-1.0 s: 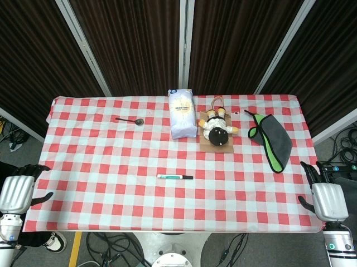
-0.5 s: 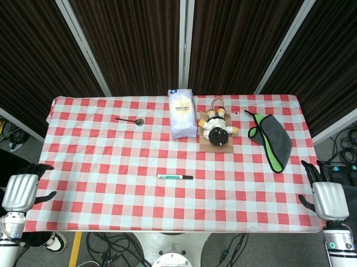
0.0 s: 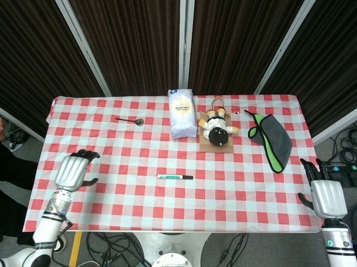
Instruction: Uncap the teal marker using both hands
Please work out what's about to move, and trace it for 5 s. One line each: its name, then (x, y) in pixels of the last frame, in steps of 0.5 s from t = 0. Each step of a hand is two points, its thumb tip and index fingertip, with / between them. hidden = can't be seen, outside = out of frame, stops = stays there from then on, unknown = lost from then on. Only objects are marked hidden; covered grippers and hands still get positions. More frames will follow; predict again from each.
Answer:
teal marker: (171, 177) (171, 177) (171, 177) (171, 177) (171, 177) (171, 177) (171, 177) (176, 172) (186, 171) (192, 170) (192, 170)
black marker cap: (188, 177) (188, 177) (188, 177) (188, 177) (188, 177) (188, 177) (188, 175) (193, 169) (203, 169) (209, 169) (209, 169)
left hand: (98, 179)/(100, 157) (143, 182)/(148, 164) (160, 182)/(162, 168) (164, 183)/(166, 172) (165, 182)/(166, 174) (165, 181)/(166, 175) (166, 181)/(166, 175) (170, 177)/(169, 170) (179, 176)/(179, 170) (185, 175)/(185, 168) (185, 174)/(185, 168)
right hand: (298, 194)/(300, 159) (298, 189)/(300, 154) (299, 190)/(300, 155) (300, 192)/(302, 157) (301, 193)/(303, 159) (302, 194)/(304, 159) (302, 193)/(305, 159) (294, 190)/(294, 156) (252, 177)/(245, 154) (224, 174)/(215, 157) (211, 174)/(204, 162)

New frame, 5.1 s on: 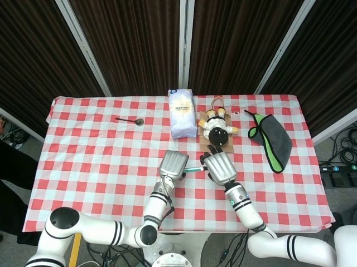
teal marker: (192, 170) (191, 170) (191, 170) (192, 171) (191, 171) (191, 172) (186, 171) (175, 171) (169, 172) (167, 173) (167, 174)
black marker cap: (209, 169) (209, 169) (208, 169) (209, 170) (209, 170) (210, 169) (207, 164) (200, 160) stops
left hand: (185, 174)/(185, 167) (184, 174)/(184, 167) (184, 175)/(184, 168) (185, 175)/(185, 168) (184, 176)/(184, 169) (184, 176)/(184, 169) (177, 175)/(177, 169) (166, 175)/(166, 168) (147, 171)/(147, 161) (122, 163)/(120, 149) (83, 195)/(79, 178)
right hand: (209, 174)/(202, 163) (208, 174)/(202, 165) (208, 173)/(202, 165) (206, 173)/(201, 165) (206, 173)/(203, 168) (208, 173)/(205, 167) (215, 172)/(212, 165) (231, 173)/(226, 157) (250, 179)/(246, 156) (269, 189)/(269, 162) (282, 211)/(284, 179)

